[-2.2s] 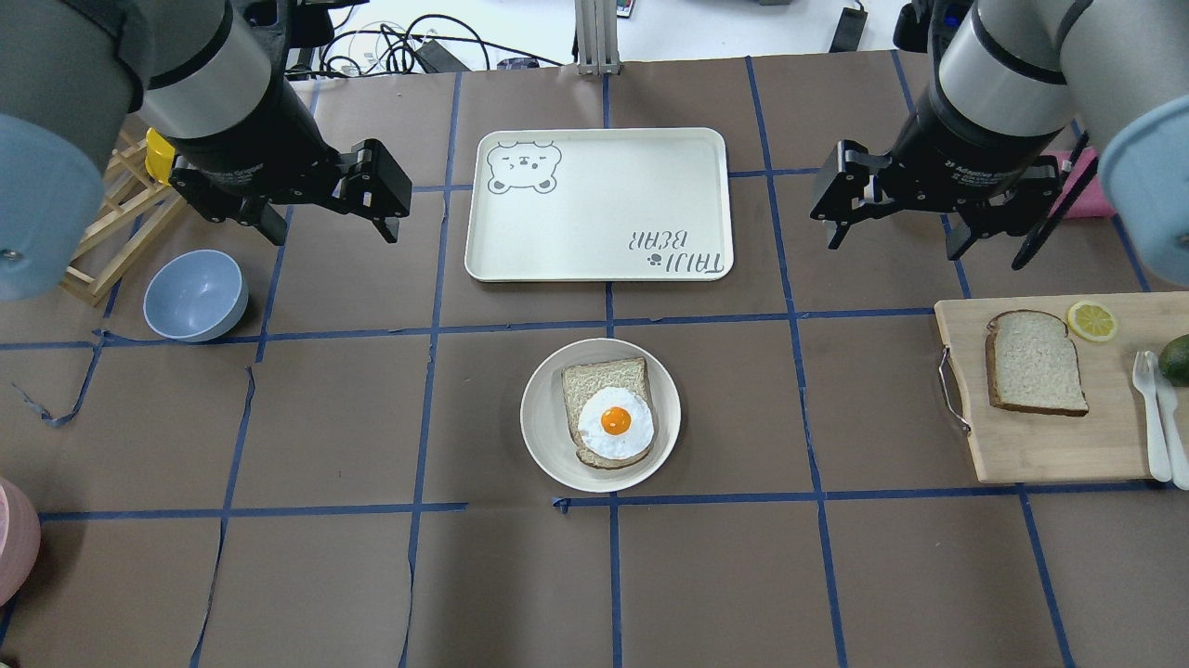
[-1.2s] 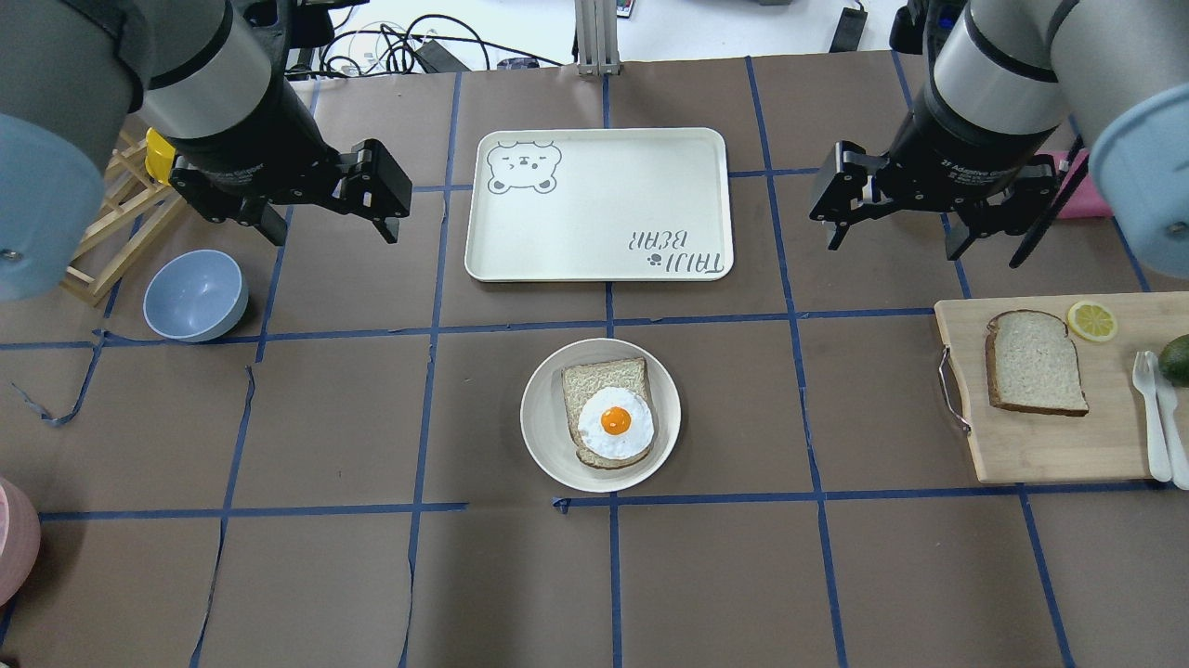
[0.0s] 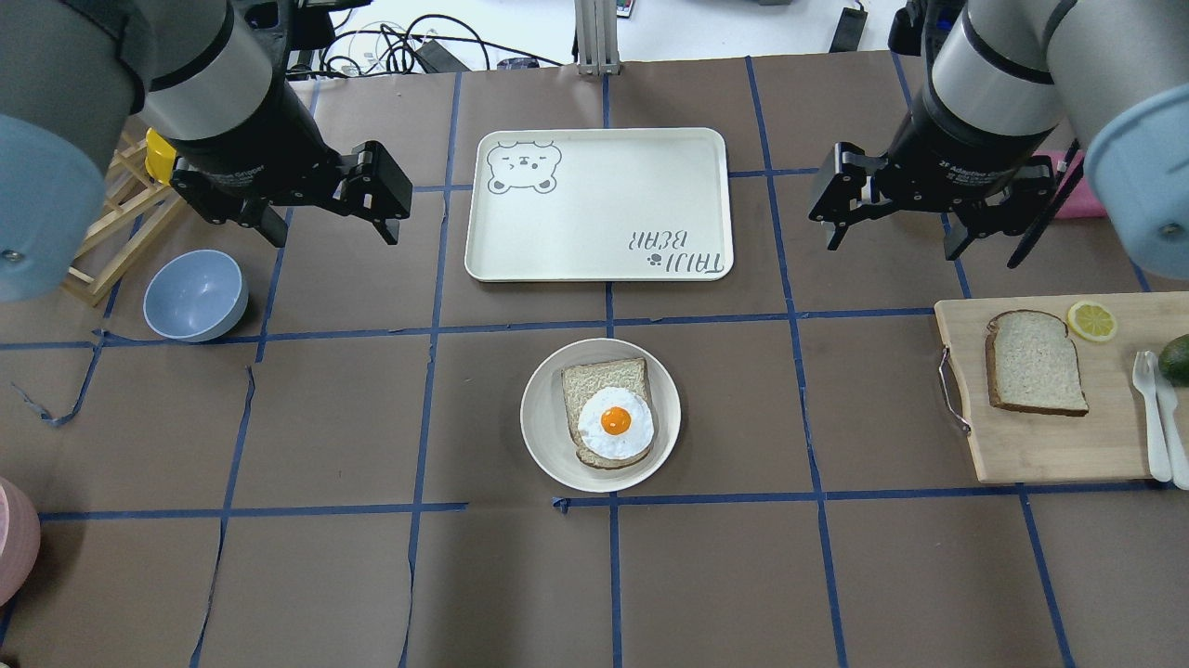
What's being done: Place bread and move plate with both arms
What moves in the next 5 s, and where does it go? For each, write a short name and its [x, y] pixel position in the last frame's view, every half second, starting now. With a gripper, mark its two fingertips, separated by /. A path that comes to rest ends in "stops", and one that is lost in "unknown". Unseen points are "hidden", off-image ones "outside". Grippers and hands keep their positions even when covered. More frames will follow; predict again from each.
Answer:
robot's right gripper: [827, 239]/[930, 250] [828, 243]/[930, 253] [829, 242]/[931, 253] [834, 239]/[935, 249] [878, 237]/[970, 248] [919, 264]/[1002, 276] [943, 287]/[1002, 296] [953, 299]/[1005, 307] [960, 309]/[1008, 317] [959, 314]/[1001, 321] [974, 316]/[984, 318]

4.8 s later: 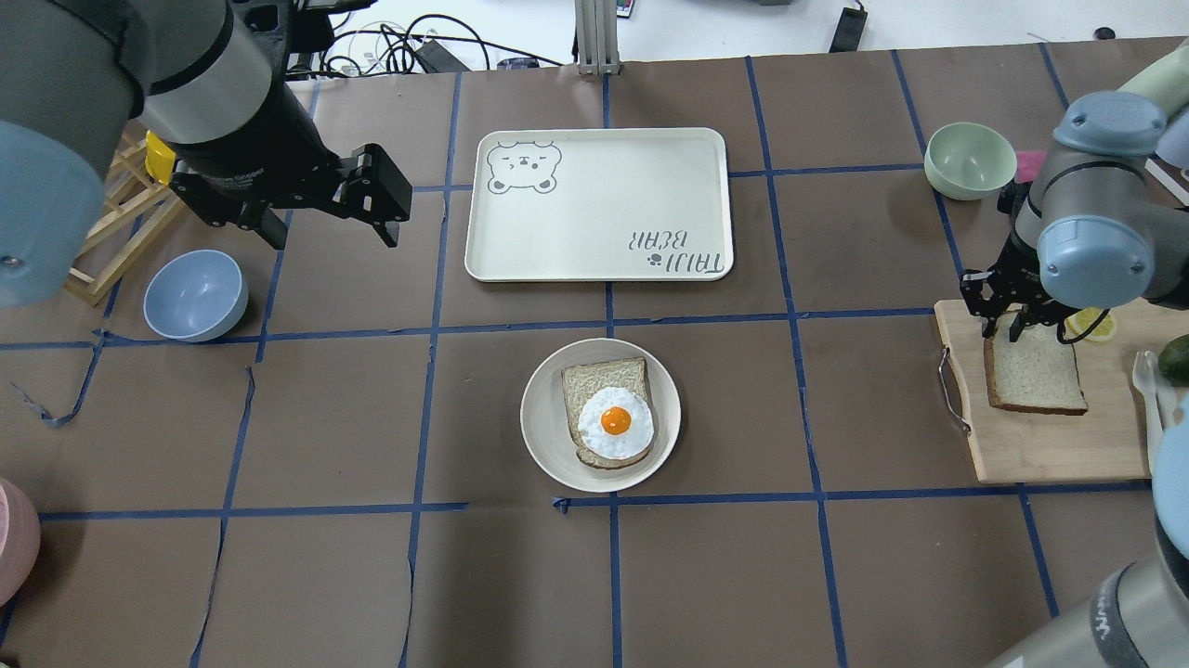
plain bread slice: [1035, 362] [1037, 362] [1034, 353] [967, 303] [834, 334] [703, 386] [629, 413] [621, 413] [612, 412] stops
robot's right gripper: [969, 317]/[987, 320] [980, 314]/[985, 314] [989, 299]/[994, 300] [936, 257]/[940, 258] [767, 278]/[771, 279] [647, 334]/[651, 336] [613, 364]/[616, 365] [603, 358]/[606, 360] [593, 357]/[599, 360] [584, 309]/[627, 335] [625, 258]/[702, 272]

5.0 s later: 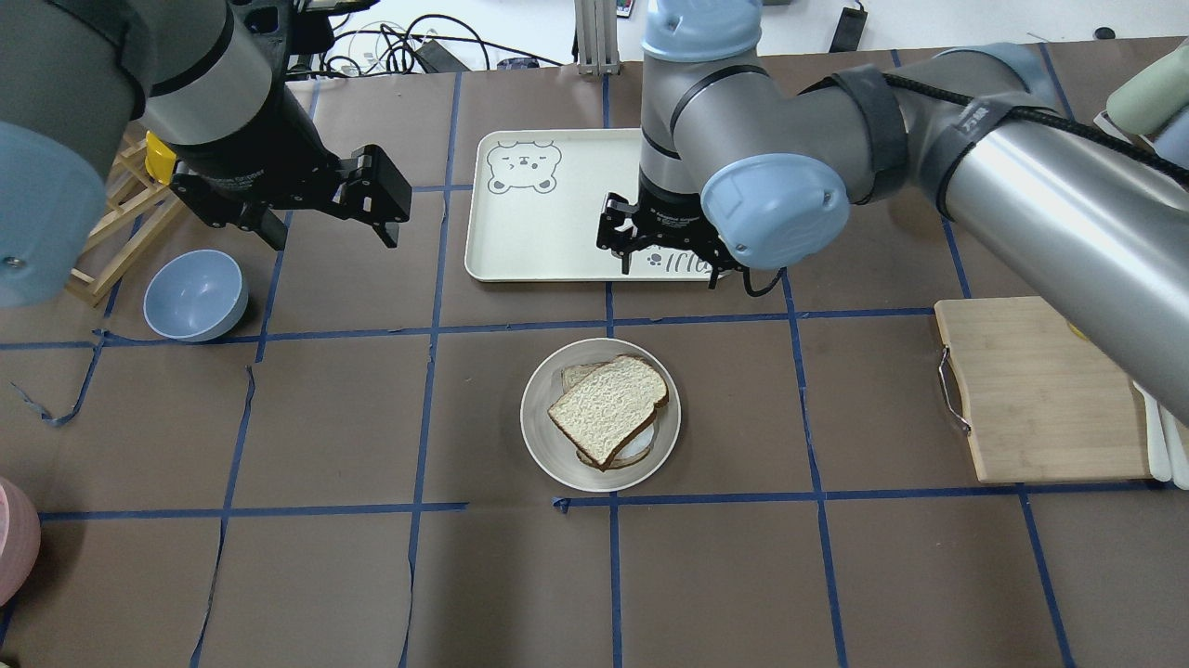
robot's left gripper: [284, 238]/[388, 234] [284, 238]/[388, 234] [284, 238]/[388, 235] [284, 239]/[388, 236] [284, 239]/[388, 236] [284, 240]/[388, 236] [288, 241]/[391, 237] [322, 281]/[416, 278] [383, 328]/[463, 325] [431, 358]/[502, 358] [452, 384]/[521, 386]
robot's right gripper: [623, 259]/[699, 274] [689, 247]/[773, 250] [776, 218]/[866, 218] [814, 205]/[907, 203] [816, 216]/[911, 213] [817, 228]/[914, 225] [816, 238]/[914, 235] stops

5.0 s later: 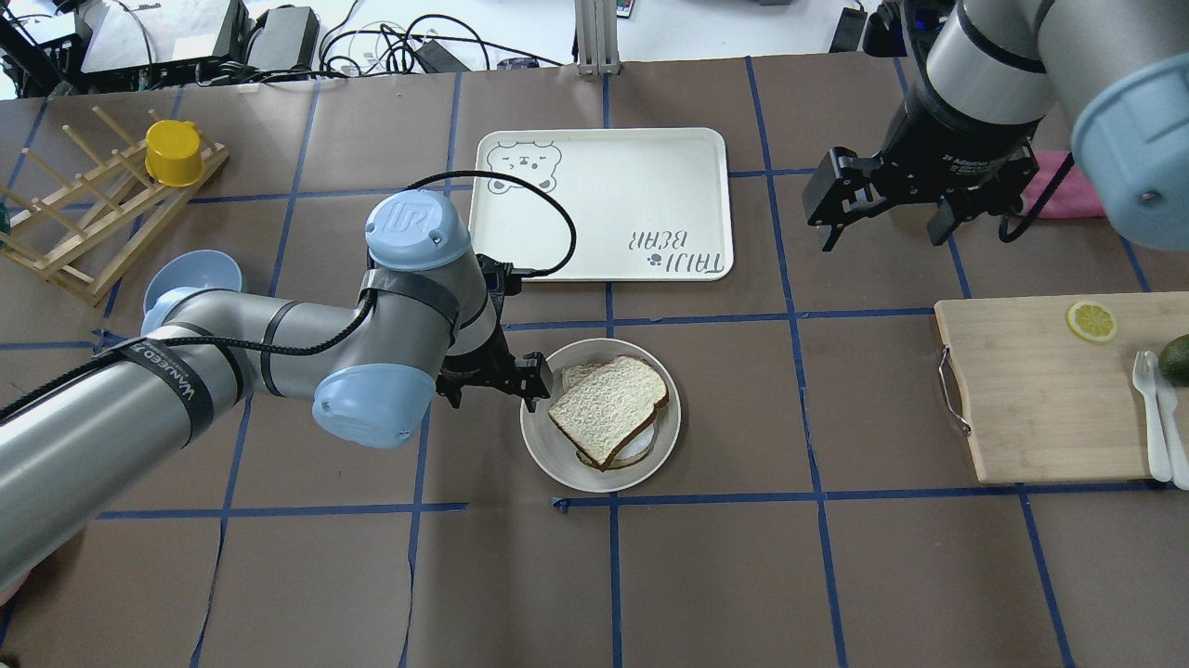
plain bread slice: [609, 410] [609, 410] [609, 410] [601, 409] [593, 398] [566, 332] [562, 223] [575, 184] [598, 180] stops
round white plate: [600, 414] [600, 414] [600, 414] [593, 414] [584, 402] [555, 338] [548, 230] [565, 190] [592, 184] stops
bread slice with fried egg: [609, 412] [609, 412] [609, 412] [602, 413] [593, 400] [565, 337] [560, 230] [575, 191] [598, 186] stops
robot's left gripper: [451, 383]/[520, 385] [459, 405]/[526, 406] [476, 408]/[521, 406] [500, 405]/[515, 405] [496, 385]/[499, 384] [464, 331]/[467, 330] [462, 230]/[465, 229] [480, 185]/[483, 184] [508, 183]/[510, 182] [504, 184]/[523, 176] [465, 199]/[525, 173]

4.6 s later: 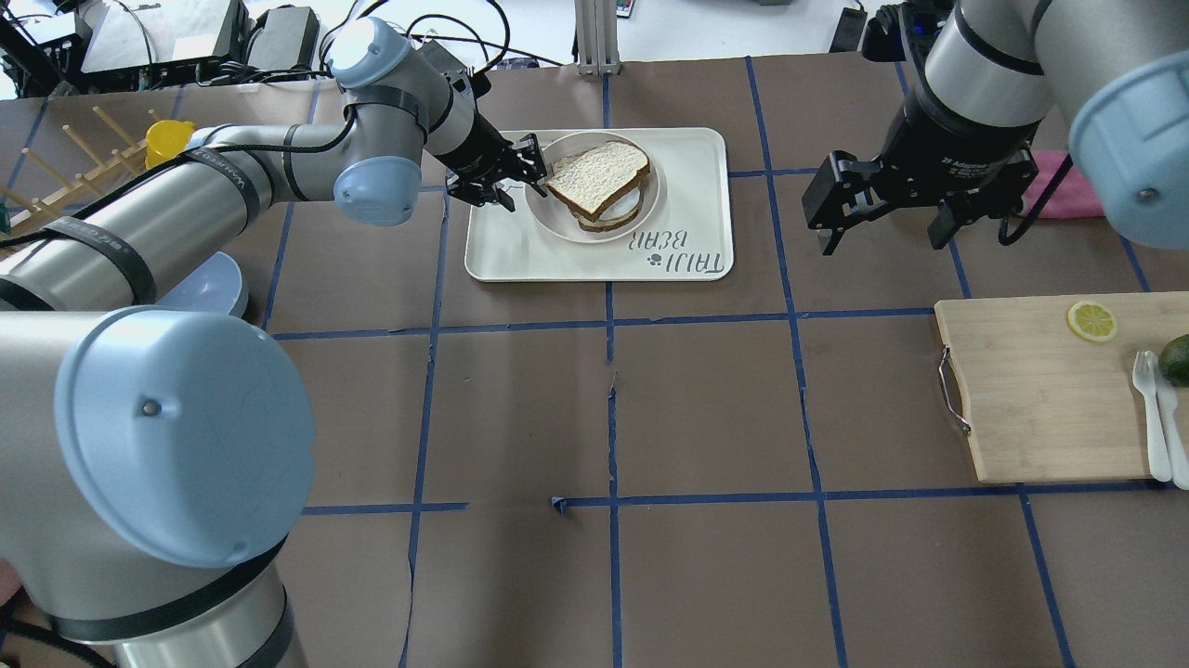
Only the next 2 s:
robot's left gripper: [501, 185]/[526, 173] [459, 203]/[522, 177] [390, 256]/[473, 237] [320, 242]/[417, 239] [308, 229]/[408, 226]

